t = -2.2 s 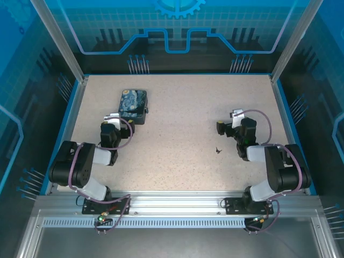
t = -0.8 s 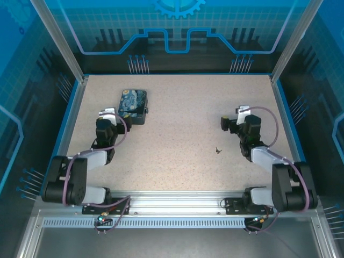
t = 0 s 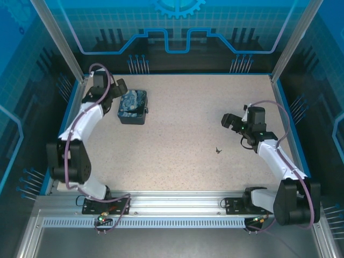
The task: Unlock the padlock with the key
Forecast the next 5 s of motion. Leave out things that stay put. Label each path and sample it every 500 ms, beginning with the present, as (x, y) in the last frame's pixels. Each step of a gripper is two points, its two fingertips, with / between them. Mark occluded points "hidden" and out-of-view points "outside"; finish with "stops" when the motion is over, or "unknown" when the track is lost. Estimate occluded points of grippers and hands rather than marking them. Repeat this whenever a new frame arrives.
Starry Night patterned tin box: (133, 107) (133, 107) (150, 110) (166, 115) (175, 120) (180, 124) (177, 125) (177, 125) (176, 129) (176, 132) (177, 134)
small blue padlock: (147, 111) (147, 111) (163, 115) (178, 121) (186, 128) (188, 135) (182, 138) (183, 138) (179, 142) (174, 146) (173, 148)
robot's left gripper: (102, 92)/(120, 85) (109, 97)/(124, 90) (132, 99)/(147, 92) (173, 107)/(188, 104) (158, 109)/(172, 101) (156, 126)/(170, 116) (155, 128)/(169, 119) (152, 126)/(166, 116) (154, 126)/(166, 116) (159, 126)/(170, 116) (155, 133)/(166, 122)
robot's right gripper: (226, 119)/(242, 125) (215, 120)/(230, 125) (213, 121)/(229, 126) (209, 121)/(224, 127) (198, 99)/(212, 106) (185, 116)/(199, 123) (188, 127)/(202, 134) (186, 109)/(199, 117) (178, 124)/(191, 132) (188, 127)/(203, 133) (196, 131)/(210, 139)

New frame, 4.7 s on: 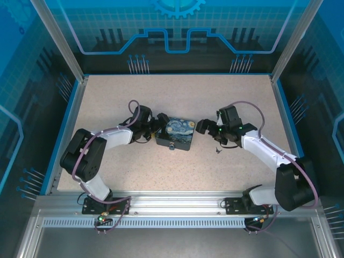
small blue padlock: (172, 147) (174, 148) (180, 148) stops
robot's left gripper: (156, 132)/(168, 121) (158, 133)/(170, 122) (162, 137)/(173, 127) (161, 136)/(173, 126) (154, 128)/(165, 118) stops
robot's right gripper: (198, 129)/(213, 136) (193, 130)/(206, 139) (186, 118)/(197, 128) (200, 123)/(214, 132) (212, 141)/(222, 144) (211, 149)/(219, 150) (207, 152)/(215, 154) (207, 151)/(216, 152) (207, 149)/(217, 149) (207, 149)/(215, 150) (207, 154)/(217, 154)

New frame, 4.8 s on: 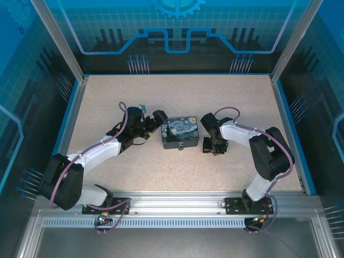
small keys on a ring: (216, 152) (214, 153) hidden hidden hidden hidden (216, 166) (216, 166) stops
robot's left gripper: (155, 128)/(166, 117) (156, 128)/(166, 117) (156, 127)/(166, 117) (156, 128)/(166, 117) (158, 129)/(168, 119) (163, 129)/(173, 118) stops
robot's right gripper: (207, 152)/(216, 153) (208, 154)/(216, 154) (210, 154)/(212, 155) (210, 154)/(210, 154) (198, 138)/(199, 138) (198, 137)/(198, 137) (202, 156)/(211, 160) (208, 161)/(218, 163) (209, 165)/(220, 167) (194, 156)/(204, 157) (206, 162)/(216, 162)

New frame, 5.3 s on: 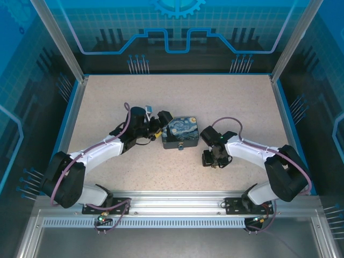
small keys on a ring: (213, 165) (213, 165) (213, 166) (214, 169) (213, 172) (207, 171) (204, 170) stops
robot's right gripper: (207, 164)/(216, 163) (205, 163)/(214, 162) (206, 166)/(214, 165) (208, 170)/(216, 169) (209, 171)/(211, 170) (207, 166)/(207, 166) (197, 157)/(200, 157) (202, 166)/(212, 165) (202, 172)/(210, 169) (203, 171)/(208, 169) (204, 171)/(205, 170)

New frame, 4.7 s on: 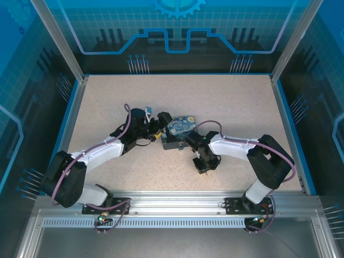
small keys on a ring: (204, 170) (203, 169) (200, 160) (196, 140) (194, 124) (191, 119) (190, 117) (192, 118) (193, 119) (190, 118) (190, 119)
robot's left gripper: (163, 131)/(172, 119) (163, 131)/(172, 120) (162, 130)/(171, 119) (169, 129)/(175, 116) (181, 123)/(182, 115) (185, 124)/(186, 118) (186, 123)/(187, 117) (187, 123)/(187, 114) (187, 121)/(187, 114) (189, 118)/(189, 113) (186, 123)/(186, 115)
robot's right gripper: (203, 171)/(207, 170) (204, 170)/(205, 170) (200, 159)/(201, 159) (194, 139)/(194, 139) (195, 121)/(195, 122) (192, 116)/(192, 116) (191, 114)/(191, 114) (193, 115)/(193, 115) (195, 117)/(195, 117) stops

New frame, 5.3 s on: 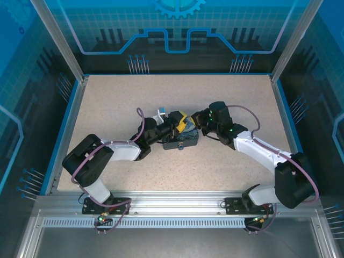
small keys on a ring: (189, 118) (188, 117) (187, 117) (187, 117) (185, 118) (184, 113) (185, 109) stops
robot's left gripper: (186, 122)/(186, 115) (186, 120)/(186, 116) (186, 119)/(187, 116) (187, 118)/(187, 118) (184, 118)/(184, 117) (179, 111)/(179, 111) (181, 111)/(181, 111) (182, 108)/(182, 108) stops
robot's right gripper: (192, 117)/(192, 117) (189, 116)/(189, 116) (189, 115)/(189, 116) (189, 116)/(190, 116) (201, 107)/(206, 118) (196, 100)/(200, 106) (188, 99)/(190, 103) (186, 102)/(188, 105) (186, 105)/(187, 108) stops

